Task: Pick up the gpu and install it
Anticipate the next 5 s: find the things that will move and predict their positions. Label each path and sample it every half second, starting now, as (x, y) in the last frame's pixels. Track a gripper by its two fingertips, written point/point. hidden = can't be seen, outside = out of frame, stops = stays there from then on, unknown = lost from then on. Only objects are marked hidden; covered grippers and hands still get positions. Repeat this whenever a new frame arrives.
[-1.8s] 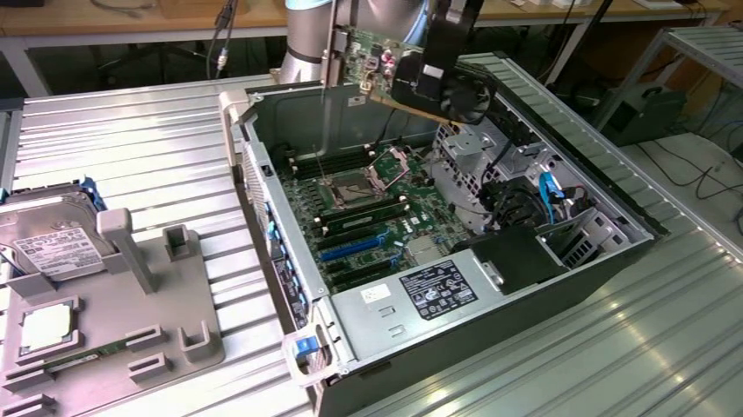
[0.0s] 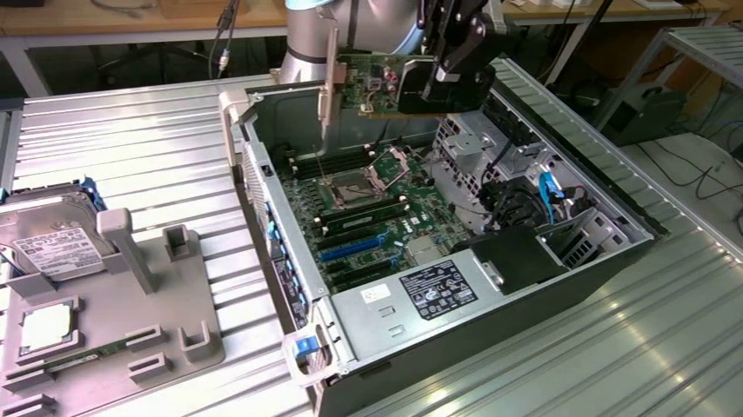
green graphics card with black fan: (404, 85) (405, 86) (405, 88) (406, 90) (407, 91) (409, 92) (411, 95) (411, 96) stops

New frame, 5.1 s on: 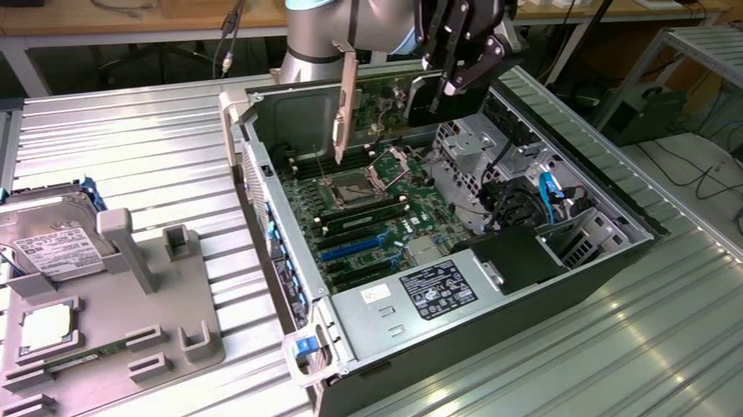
green graphics card with black fan: (413, 102) (414, 104) (414, 107) (415, 109) (416, 111) (417, 113) (417, 114) stops

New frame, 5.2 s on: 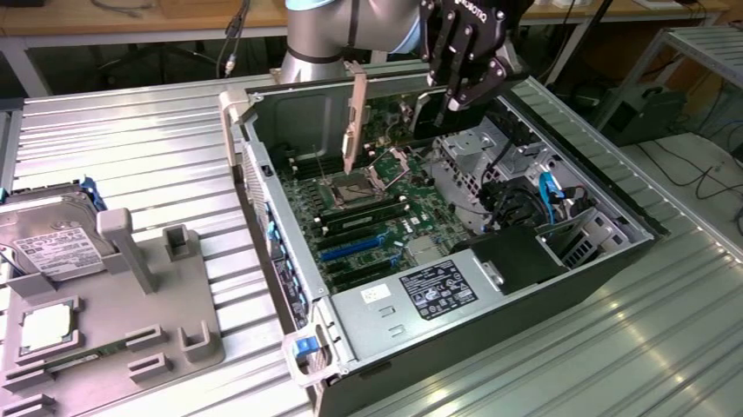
green graphics card with black fan: (419, 119) (419, 121) (419, 123) (418, 126) (418, 128) (417, 130) (416, 132) (415, 134) (413, 136) stops
gripper: (434, 111)/(443, 122) (434, 112)/(443, 124) (433, 115)/(442, 126) (433, 117)/(442, 128) (432, 120)/(441, 131) (431, 122)/(440, 133) (431, 123)/(440, 135) (430, 125)/(439, 136) (430, 127)/(438, 138) stops

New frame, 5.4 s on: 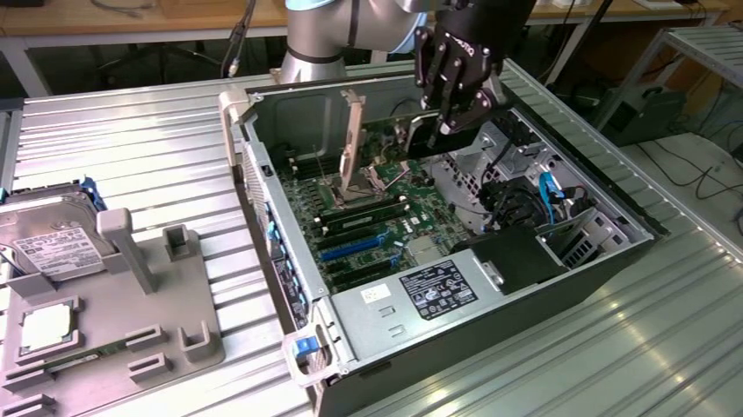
green graphics card with black fan: (411, 141) (409, 143) (408, 145) (406, 148) (404, 150) (401, 154) (400, 159) (399, 166) (395, 178) (387, 185) (385, 188)
gripper: (428, 132)/(436, 143) (427, 134)/(435, 145) (425, 136)/(433, 147) (423, 137)/(431, 149) (421, 139)/(429, 151) (419, 142)/(427, 153) (417, 146)/(425, 157) (416, 154)/(424, 166) (414, 164)/(421, 175) (404, 172)/(412, 183) (403, 174)/(411, 185)

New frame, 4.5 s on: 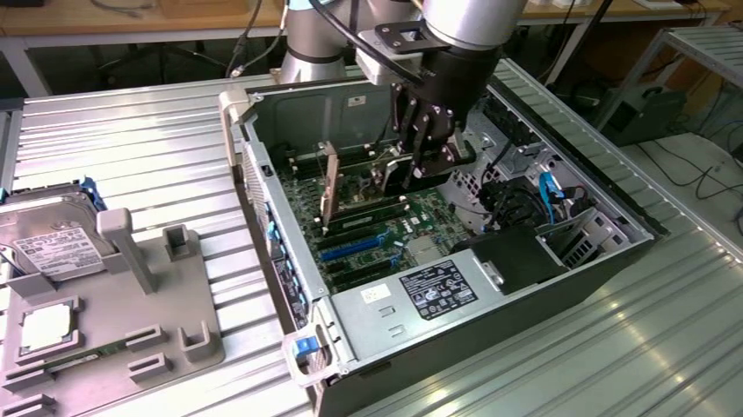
green graphics card with black fan: (387, 185) (385, 188) (385, 188) (385, 190) (384, 192) (384, 195) (383, 197) (382, 200) (382, 203) stops
gripper: (404, 172)/(412, 183) (403, 174)/(411, 185) (403, 175)/(410, 186) (403, 177)/(410, 188) (402, 179)/(409, 190) (401, 182)/(408, 193) (400, 184)/(407, 196) (400, 186)/(406, 197) stops

